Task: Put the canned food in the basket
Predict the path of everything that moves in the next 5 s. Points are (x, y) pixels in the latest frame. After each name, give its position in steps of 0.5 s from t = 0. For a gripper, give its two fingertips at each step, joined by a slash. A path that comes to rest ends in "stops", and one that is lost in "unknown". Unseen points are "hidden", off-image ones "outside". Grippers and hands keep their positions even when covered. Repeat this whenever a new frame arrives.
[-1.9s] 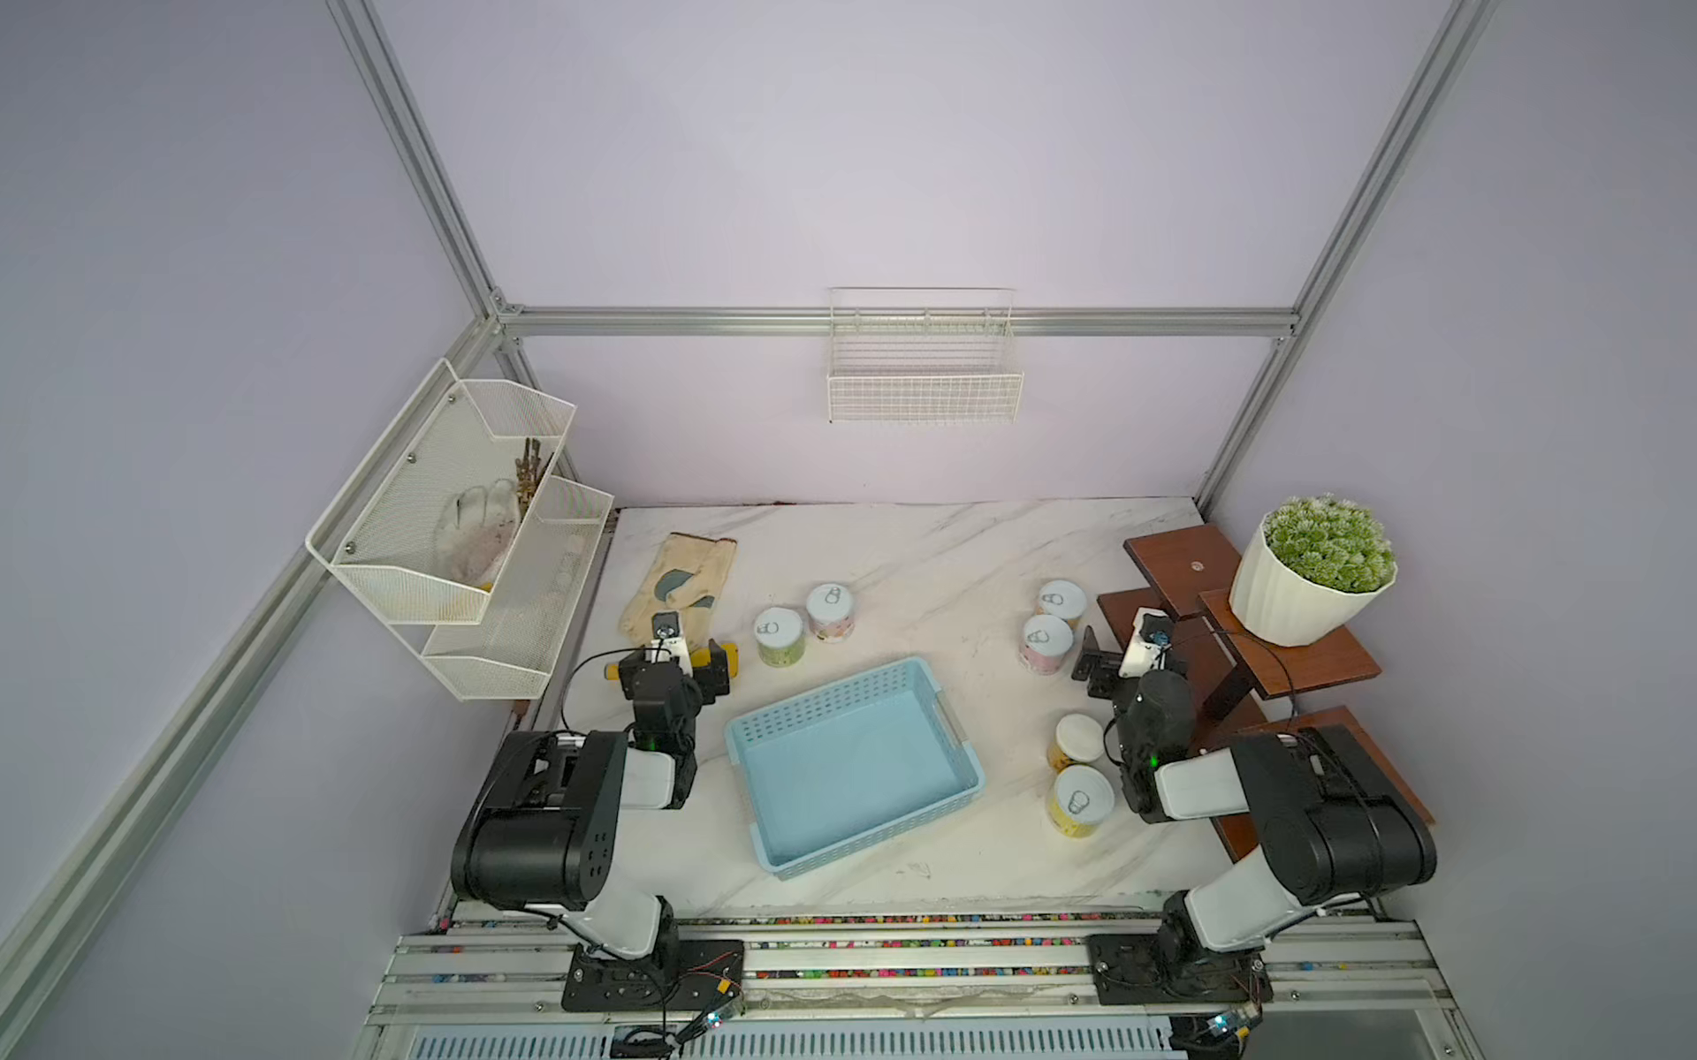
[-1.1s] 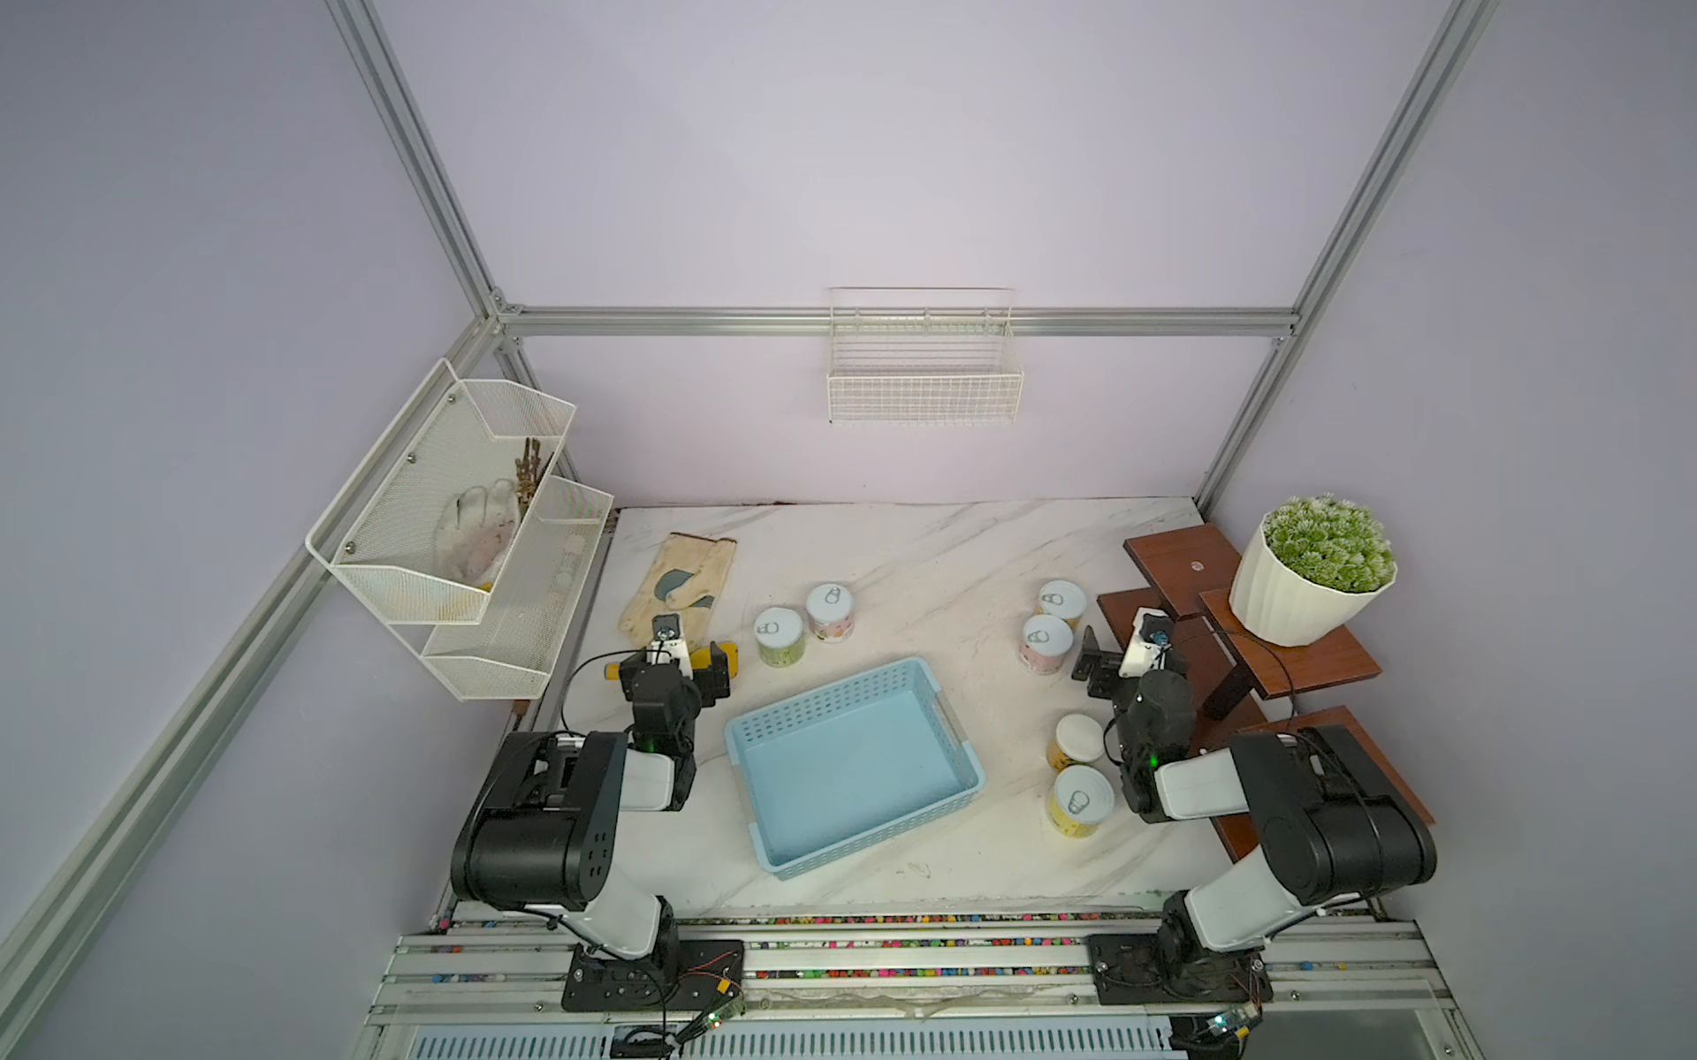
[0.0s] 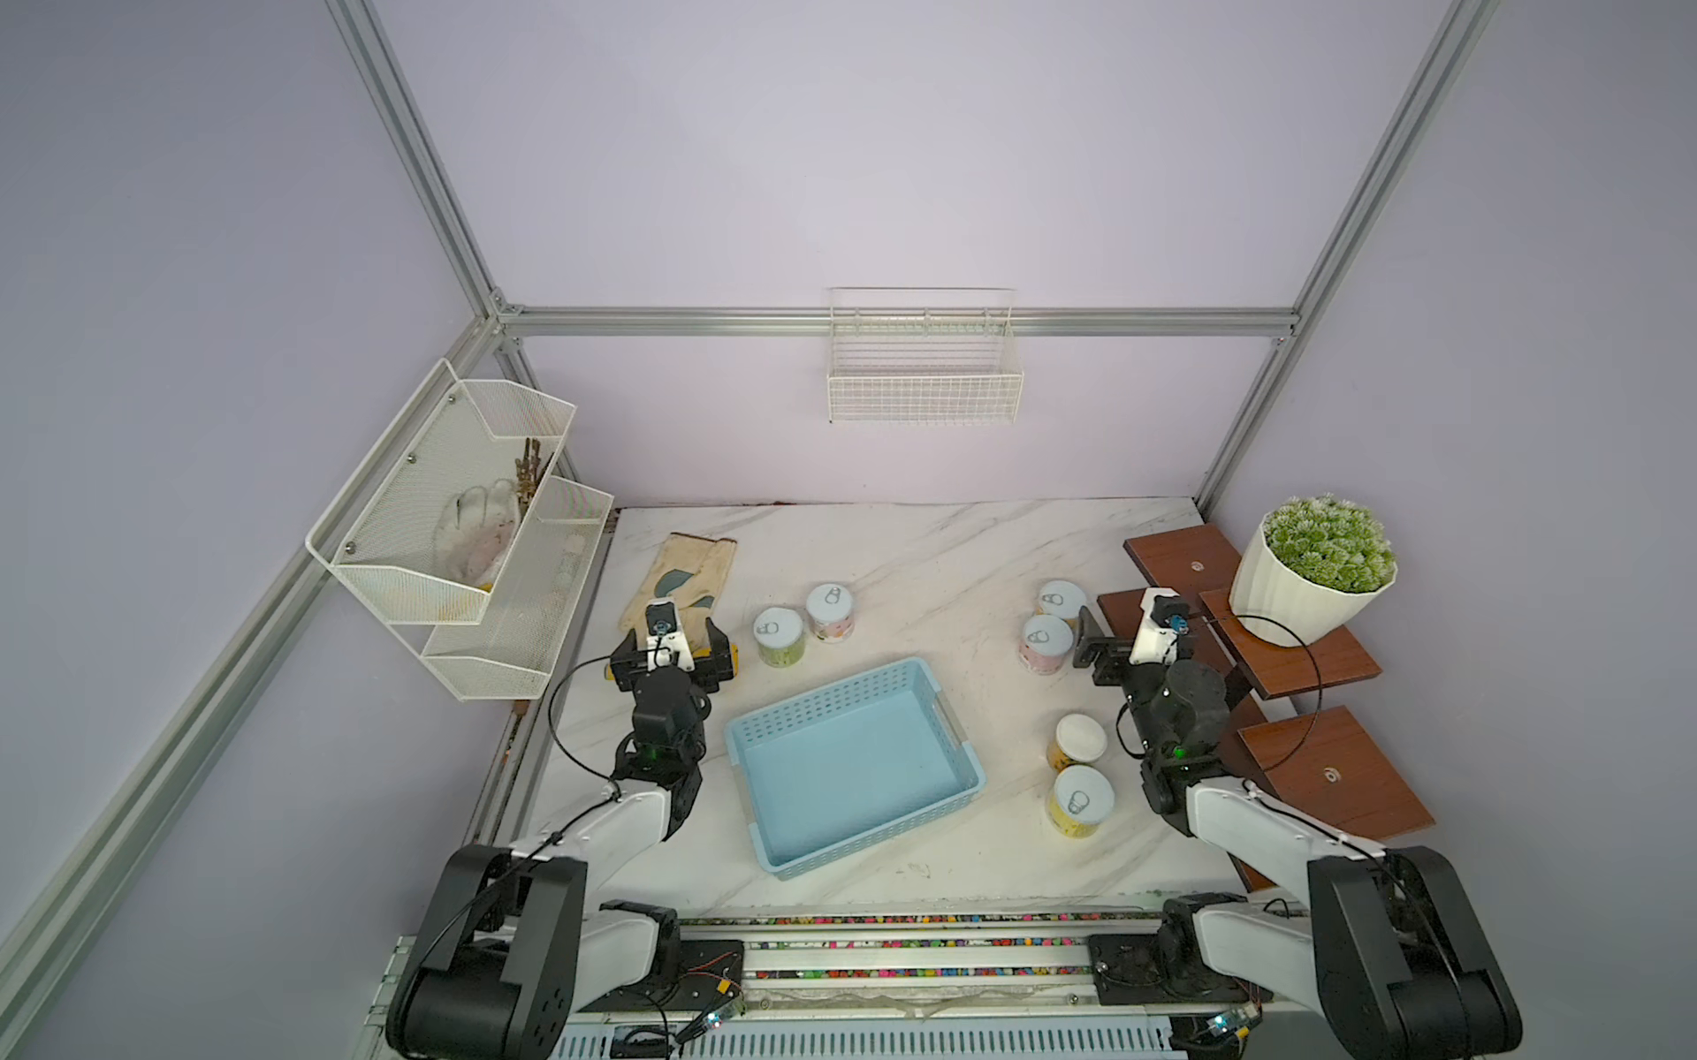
light blue plastic basket: (851, 766) (851, 766) (851, 766) (851, 766) (851, 766) (872, 752) (909, 729) (927, 706) (923, 686) stops
robot's left gripper: (635, 632)/(708, 622) (685, 636)/(753, 621) (707, 673)/(775, 658) (704, 732)/(776, 711) (706, 787)/(777, 764) (739, 786)/(806, 767) (794, 743)/(858, 730) (817, 715)/(879, 704) (813, 695)/(878, 686) (782, 673)/(852, 664) (785, 691)/(853, 697)
robot's right gripper: (1080, 611)/(1149, 611) (994, 652)/(1052, 633) (917, 701)/(976, 689) (908, 720)/(973, 708) (924, 736)/(990, 720) (941, 707)/(992, 697) (958, 658)/(1004, 654) (962, 632)/(995, 630) (951, 613)/(989, 611) (965, 619)/(1029, 617) (1012, 674)/(1079, 685)

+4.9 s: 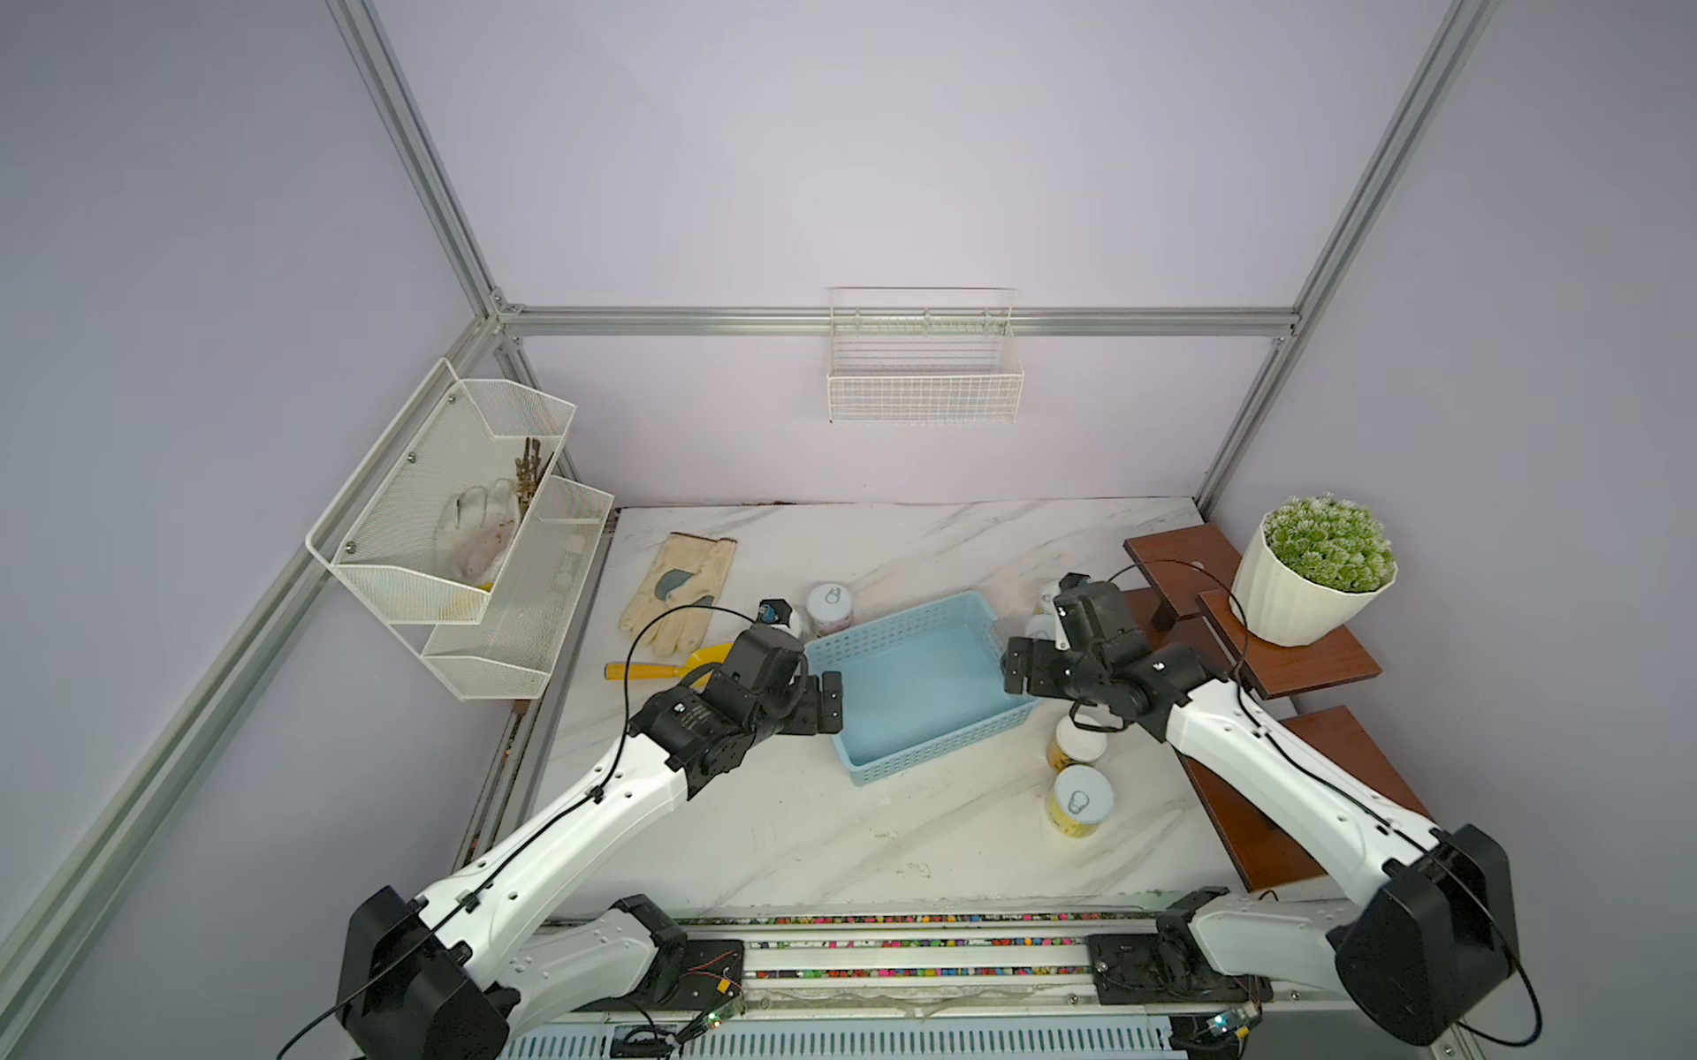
yellow can: (1079, 800) (1079, 800) (1079, 800) (1079, 800) (1079, 800) (1081, 776) (1054, 725) (1006, 667) (955, 631) stops
robot's left gripper: (770, 689)/(841, 691) (859, 690)/(920, 713) (938, 709)/(989, 749) (947, 710)/(996, 753) (944, 708)/(994, 752) (936, 702)/(987, 745) (902, 676)/(958, 713) (846, 668)/(907, 692) (810, 680)/(871, 693) stops
robot's right gripper: (1002, 661)/(1068, 669) (1048, 748)/(1122, 767) (1063, 796)/(1139, 816) (1047, 792)/(1119, 812) (1052, 788)/(1112, 806) (1060, 777)/(1120, 795) (1036, 701)/(1095, 715) (982, 656)/(1039, 661) (930, 624)/(982, 625) stops

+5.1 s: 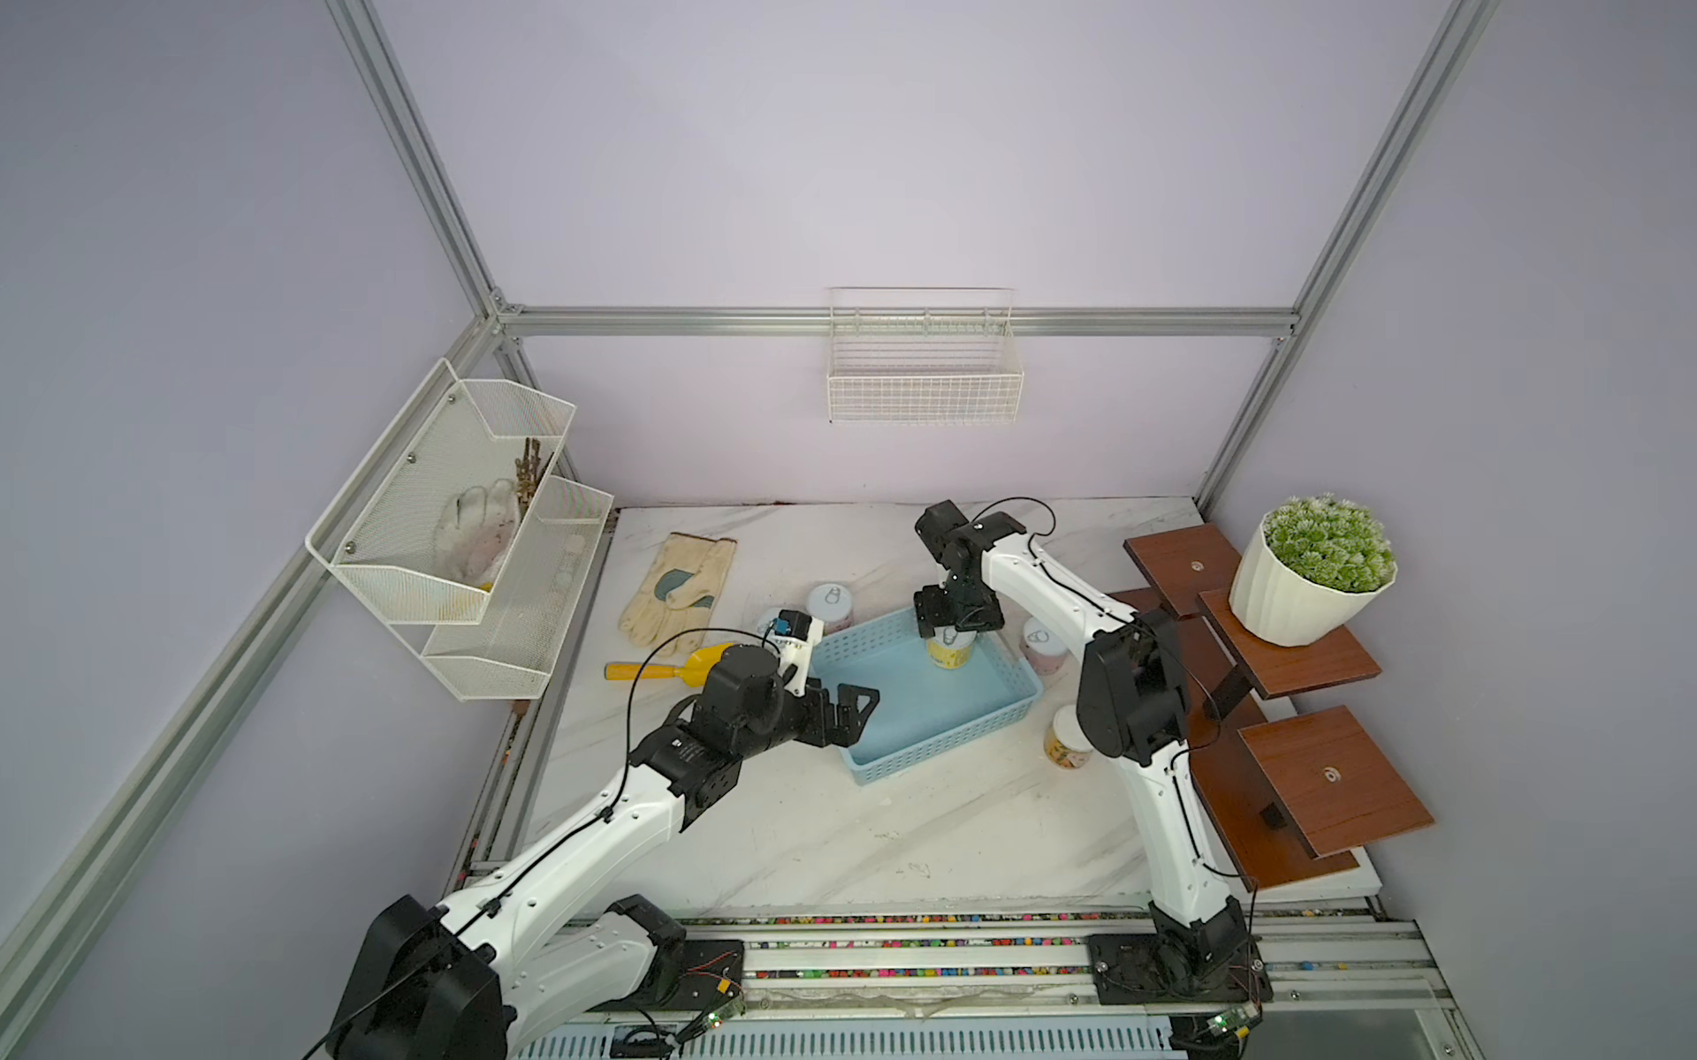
robot's left gripper: (821, 684)/(877, 696) (812, 686)/(870, 697) (780, 667)/(847, 675) (755, 660)/(826, 665) (744, 635)/(812, 637) (746, 628)/(810, 628) (749, 625)/(812, 625) (755, 630)/(810, 631) (758, 629)/(805, 631) (747, 630)/(794, 633) (735, 602)/(787, 605)
robot's right gripper: (926, 634)/(974, 629) (918, 631)/(977, 626) (939, 634)/(1002, 629) (933, 665)/(992, 656) (922, 663)/(973, 650) (897, 691)/(941, 658) (901, 688)/(946, 654) stops

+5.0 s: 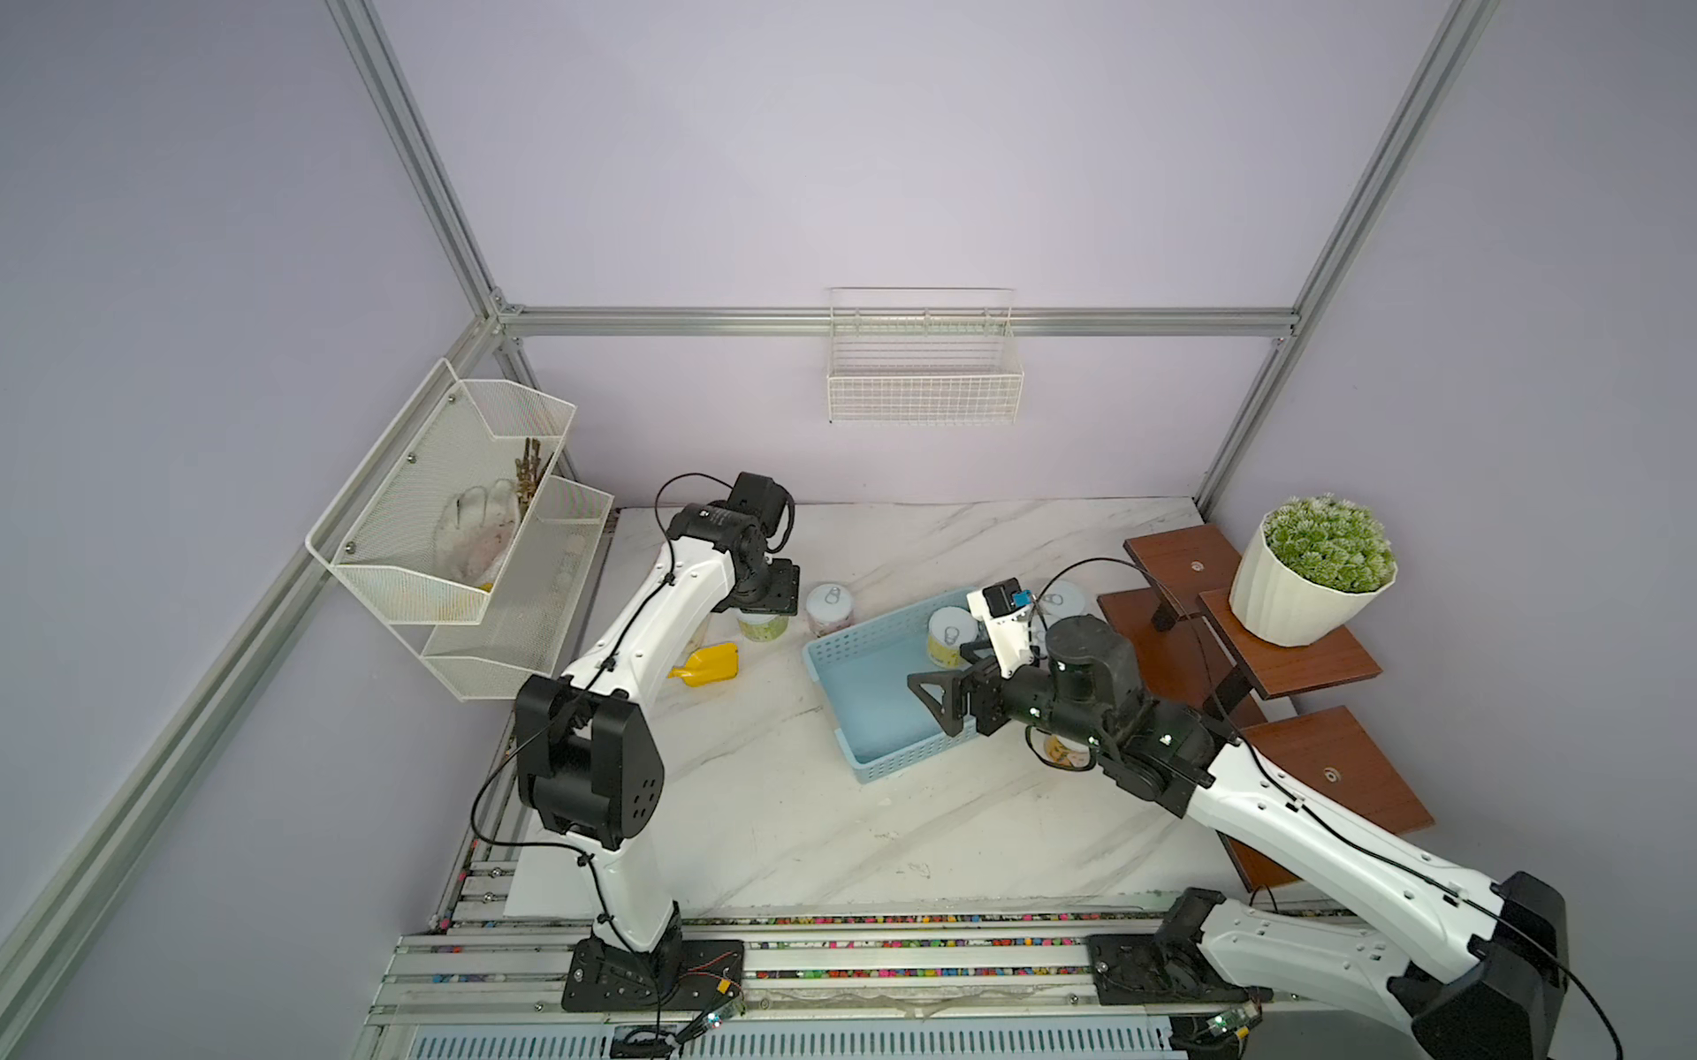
green can: (764, 612) (859, 625) (884, 637) (898, 648) stops
robot's left gripper: (737, 601)/(788, 603) (832, 606)/(883, 619) (866, 624)/(914, 639) (879, 637)/(924, 652) (885, 631)/(930, 646) (878, 626)/(937, 646) (867, 621)/(928, 640) (833, 627)/(900, 646) (827, 660)/(893, 683) (847, 667)/(904, 696) (855, 656)/(903, 684)
robot's right gripper: (908, 681)/(958, 652) (942, 664)/(997, 645) (996, 656)/(1049, 656) (1000, 661)/(1053, 661) (1003, 669)/(1055, 669) (1003, 669)/(1056, 670) (1001, 672)/(1056, 669) (948, 660)/(1005, 647) (966, 634)/(1032, 636) (1001, 616)/(1065, 630) (1019, 614)/(1082, 633)

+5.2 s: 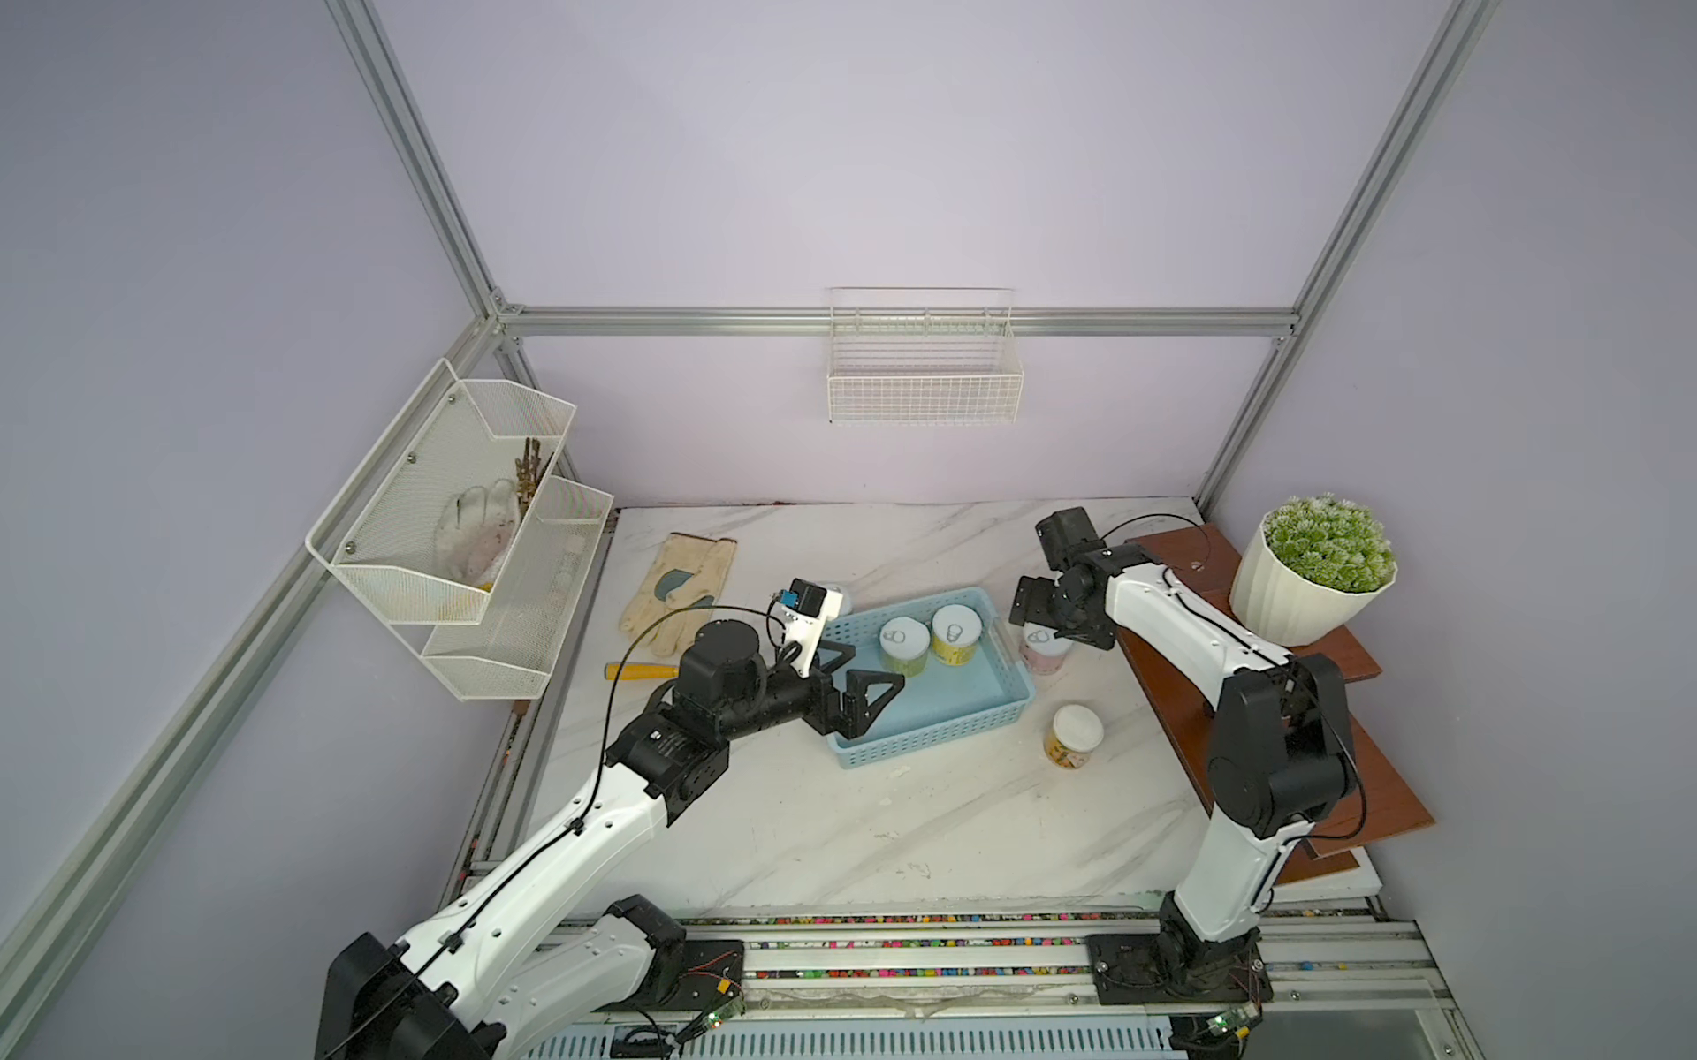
pink can: (1045, 644) (1045, 644) (1045, 644) (1045, 644) (1053, 643) (1054, 625) (996, 630) (918, 637) (871, 643) (856, 652) (853, 658)
robot's left gripper: (855, 652)/(902, 681) (855, 653)/(902, 682) (853, 652)/(901, 681) (850, 657)/(898, 684) (848, 658)/(897, 684) (823, 646)/(875, 663) (812, 667)/(862, 676) (773, 686)/(826, 684) (758, 703)/(808, 692) stops
robot's right gripper: (1023, 614)/(1086, 633) (1021, 623)/(1082, 641) (1020, 629)/(1078, 645) (1021, 632)/(1073, 645) (1028, 634)/(1077, 647) (1045, 598)/(1098, 613) (963, 616)/(1018, 619) (888, 630)/(941, 626) (843, 634)/(894, 627) (832, 645)/(881, 637) (828, 652)/(876, 643)

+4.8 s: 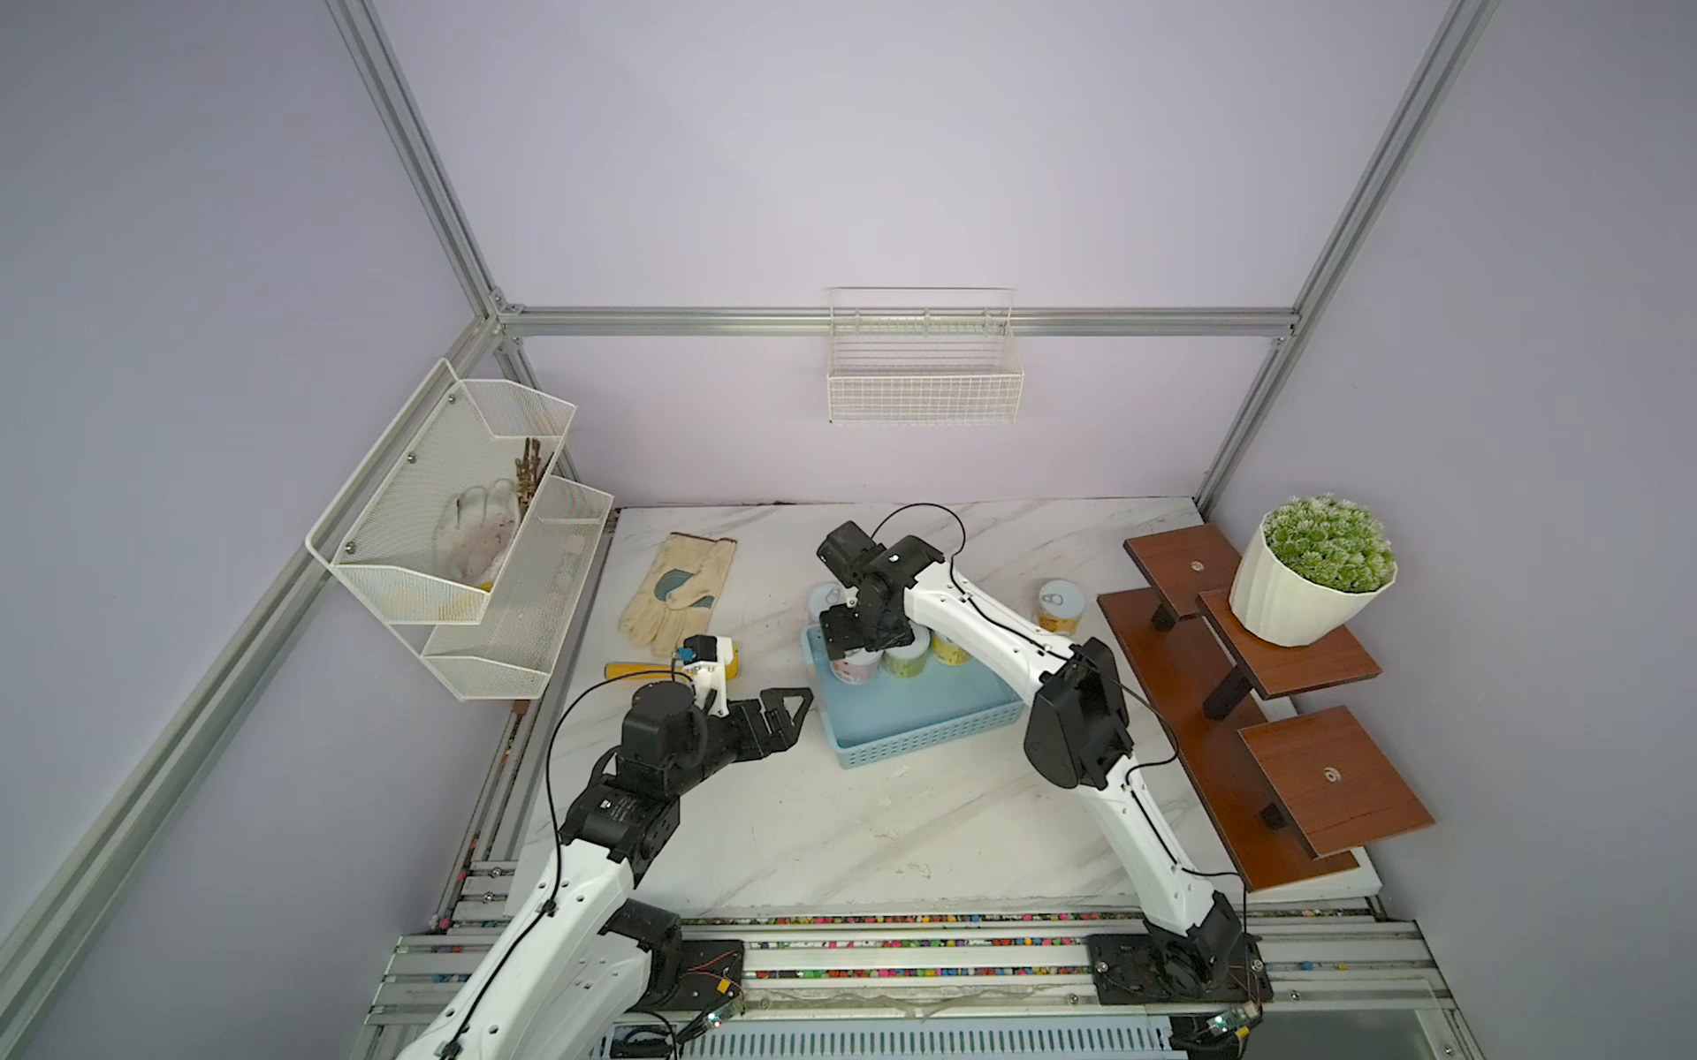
robot's left gripper: (760, 705)/(810, 694) (761, 705)/(810, 695) (762, 705)/(811, 695) (761, 705)/(811, 695) (769, 690)/(820, 686) (819, 679)/(875, 691) (855, 662)/(915, 684) (851, 633)/(915, 657) (814, 605)/(878, 623) (796, 601)/(857, 614) (802, 589)/(861, 597)
robot's right gripper: (830, 652)/(878, 642) (824, 656)/(872, 646) (824, 660)/(871, 649) (814, 653)/(868, 642) (826, 642)/(884, 629) (895, 658)/(958, 644) (970, 684)/(1037, 679) (1024, 704)/(1089, 715) (998, 707)/(1052, 708) (990, 687)/(1032, 678) (986, 696)/(1023, 681)

